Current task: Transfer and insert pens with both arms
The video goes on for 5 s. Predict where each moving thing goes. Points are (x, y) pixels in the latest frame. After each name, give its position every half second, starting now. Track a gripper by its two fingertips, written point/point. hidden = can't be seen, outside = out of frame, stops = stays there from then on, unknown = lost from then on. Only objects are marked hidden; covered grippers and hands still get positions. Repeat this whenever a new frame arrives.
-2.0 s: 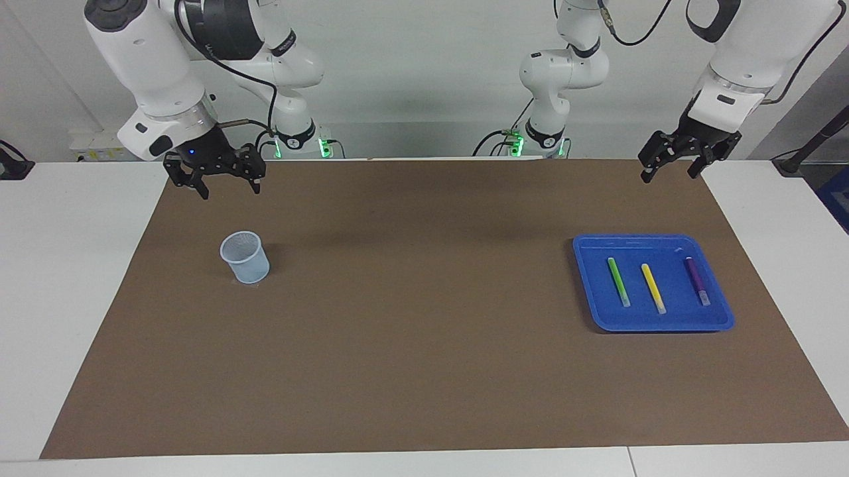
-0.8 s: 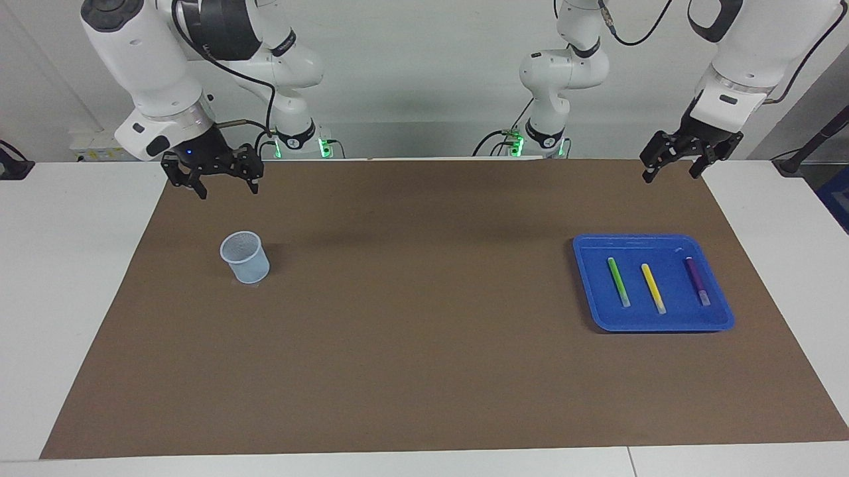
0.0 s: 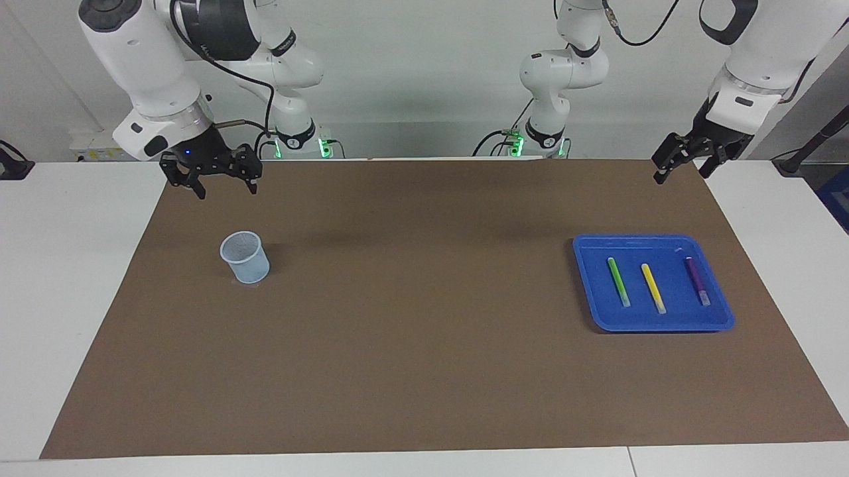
green pen: (618, 282) (618, 282) (618, 282) (618, 282) (618, 282) (618, 282) (618, 282) (617, 282) (617, 282) (621, 275) (599, 253)
robot's left gripper: (661, 180)/(703, 174) (651, 205)/(690, 199) (637, 220)/(673, 214) (631, 244)/(666, 238) (618, 267)/(652, 262) (606, 283)/(639, 279) (603, 291)/(631, 288) (614, 292)/(622, 291) (614, 292)/(622, 291) (617, 280)/(625, 279) (590, 253)/(595, 248)
robot's right gripper: (205, 196)/(253, 191) (205, 196)/(253, 191) (205, 196)/(253, 191) (205, 196)/(253, 191) (205, 196)/(253, 191) (205, 196)/(253, 191) (205, 196)/(253, 191) (205, 196)/(253, 191) (212, 195)/(259, 189) (251, 193)/(296, 182) (310, 198)/(352, 184)

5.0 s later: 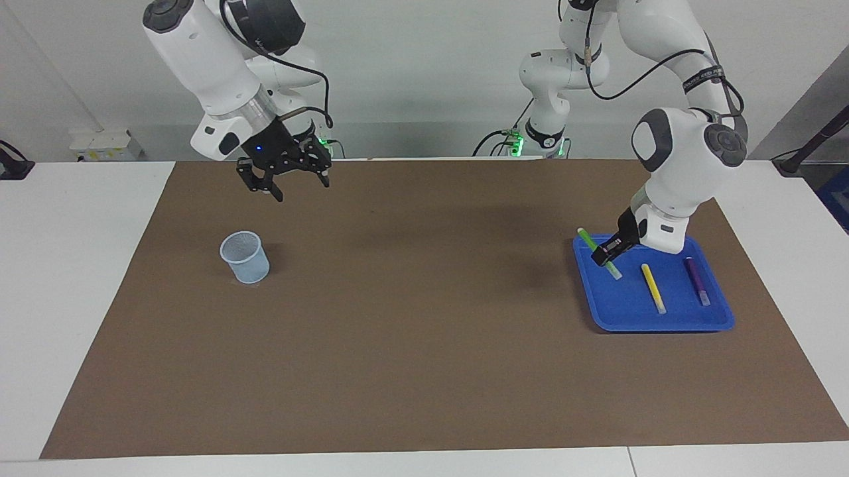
green pen: (600, 253) (548, 227) (529, 216) (521, 212) (521, 211) (521, 210) (521, 208) (521, 207) (521, 207) (514, 208) (487, 216)
robot's left gripper: (591, 253)/(596, 248) (552, 240)/(553, 232) (531, 228)/(531, 220) (525, 223)/(525, 215) (524, 220)/(524, 212) (523, 219)/(523, 211) (523, 218)/(522, 209) (523, 217)/(522, 209) (523, 217)/(523, 209) (520, 216)/(519, 195) (523, 213)/(524, 197)
robot's right gripper: (309, 198)/(351, 184) (393, 191)/(425, 184) (455, 183)/(482, 179) (487, 189)/(512, 185) (489, 196)/(510, 194) (499, 200)/(519, 198) (503, 201)/(518, 199) (508, 201)/(515, 200) (508, 201)/(514, 201) (507, 203)/(513, 202) (483, 215)/(489, 213)

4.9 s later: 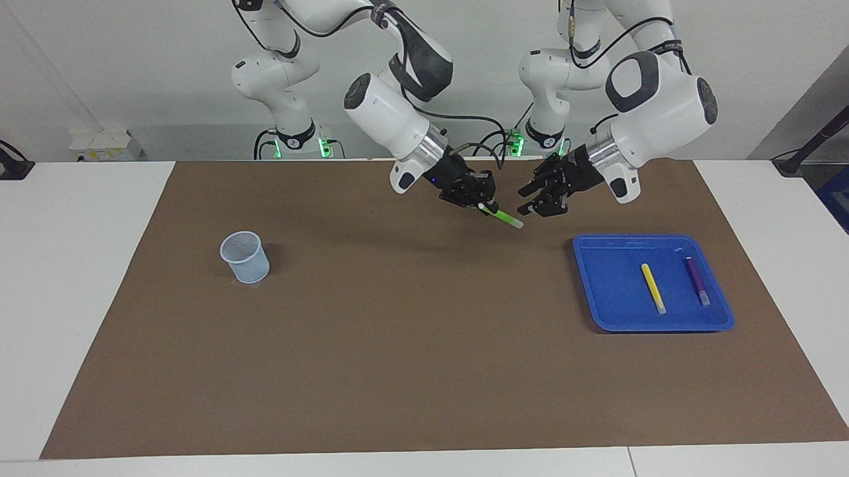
green pen: (500, 215) (406, 224) (299, 218) (239, 235) (243, 254) (245, 266) stops
yellow pen: (653, 289) (653, 289) (653, 289) (653, 289) (653, 289) (653, 289) (653, 289) (653, 289) (651, 289) (646, 282) (627, 270)
robot's left gripper: (522, 213)/(522, 195) (545, 217)/(557, 208) (609, 223)/(626, 221) (644, 239)/(664, 239) (654, 265)/(677, 264) (652, 290)/(673, 288) (649, 300)/(671, 298) (649, 304)/(666, 302) (655, 304)/(661, 304) (653, 296)/(658, 295) (631, 285)/(635, 282)
robot's right gripper: (490, 212)/(496, 210) (405, 226)/(412, 224) (282, 219)/(290, 215) (235, 235)/(242, 230) (235, 247)/(242, 243) (226, 248)/(257, 231) (222, 248)/(261, 227) (234, 226)/(278, 212) (234, 225)/(279, 214) (235, 222)/(280, 212) (239, 220)/(284, 213)

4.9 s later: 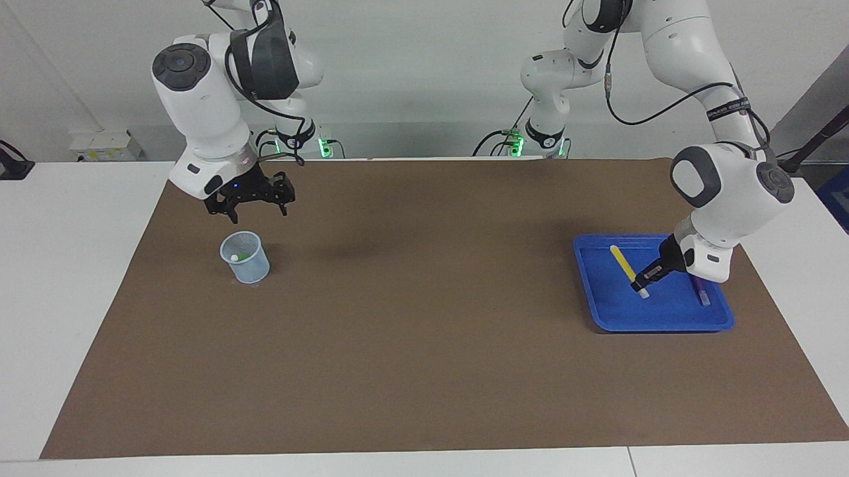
yellow pen: (630, 272) (608, 257) (558, 233) (532, 216) (512, 205) (506, 202) (504, 199) stops
robot's left gripper: (635, 288)/(639, 285) (602, 263)/(603, 258) (566, 245)/(565, 239) (529, 224)/(528, 218) (521, 215)/(519, 209) (516, 212)/(514, 206) stops
robot's right gripper: (238, 220)/(283, 213) (238, 220)/(283, 213) (237, 219)/(282, 213) (249, 218)/(294, 209) (295, 215)/(335, 201) (379, 198)/(417, 185) (449, 188)/(487, 174) (476, 201)/(509, 191) (484, 202)/(504, 195) (489, 201)/(501, 197) (493, 199)/(500, 197)

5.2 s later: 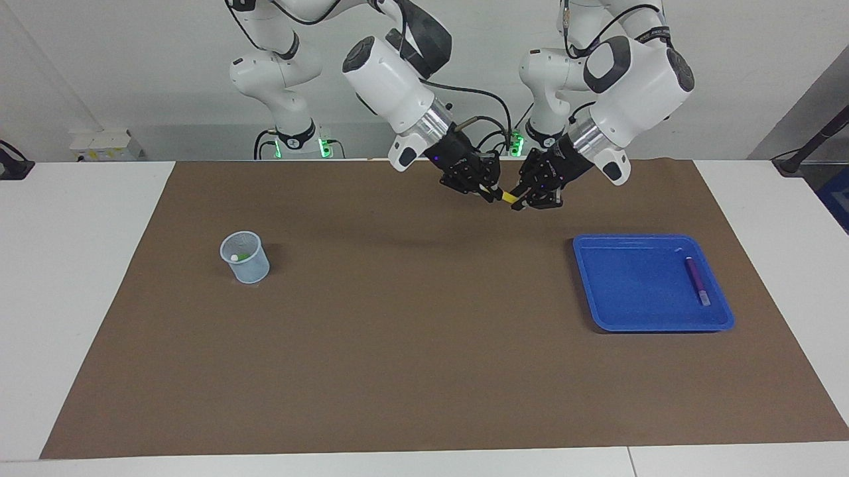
yellow pen: (503, 195) (481, 200) (394, 207) (303, 217) (261, 233) (243, 248) (245, 262) stops
robot's left gripper: (515, 208)/(513, 199) (517, 215)/(509, 183) (532, 206)/(542, 185) (593, 207)/(622, 200) (635, 218)/(673, 217) (654, 243)/(690, 242) (655, 270)/(689, 267) (663, 283)/(697, 280) (670, 291)/(704, 288) (679, 291)/(713, 287) (678, 292)/(711, 288)
robot's right gripper: (493, 199)/(500, 197) (475, 206)/(482, 204) (388, 213)/(396, 210) (285, 233)/(292, 228) (248, 243)/(254, 238) (245, 247)/(252, 243) (229, 249)/(257, 229) (207, 208)/(247, 185) (225, 191)/(271, 176) (240, 198)/(285, 187) (231, 205)/(276, 195)

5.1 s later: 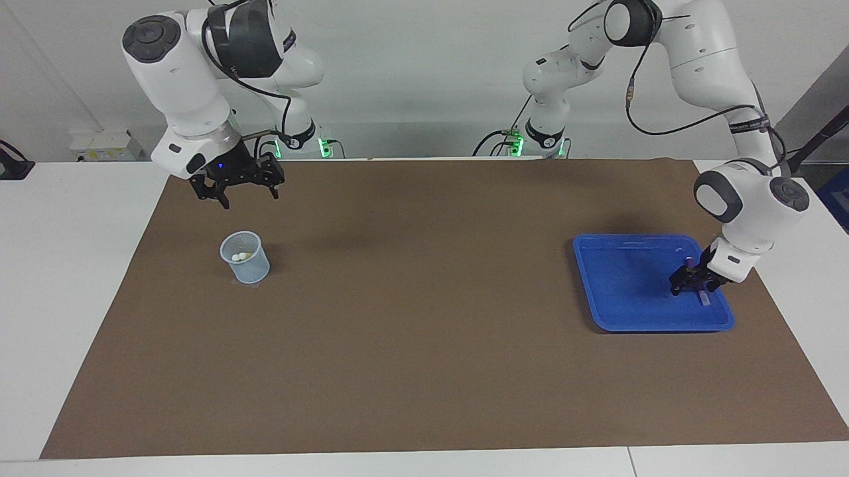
purple pen: (696, 281) (695, 281) (692, 281) (692, 281) (691, 280) (689, 280) (686, 280) (690, 280) (688, 279) (676, 275) (657, 264)
robot's left gripper: (676, 294)/(709, 290) (674, 299)/(707, 295) (672, 301)/(705, 298) (679, 302)/(702, 301) (690, 301)/(697, 301) (693, 301)/(696, 301) (679, 298)/(709, 299) (695, 298)/(705, 298) (697, 299)/(703, 299) (684, 298)/(690, 298) (667, 283)/(671, 281)
robot's right gripper: (229, 206)/(274, 196) (228, 205)/(273, 196) (228, 205)/(273, 195) (216, 203)/(261, 197) (206, 196)/(254, 190) stops

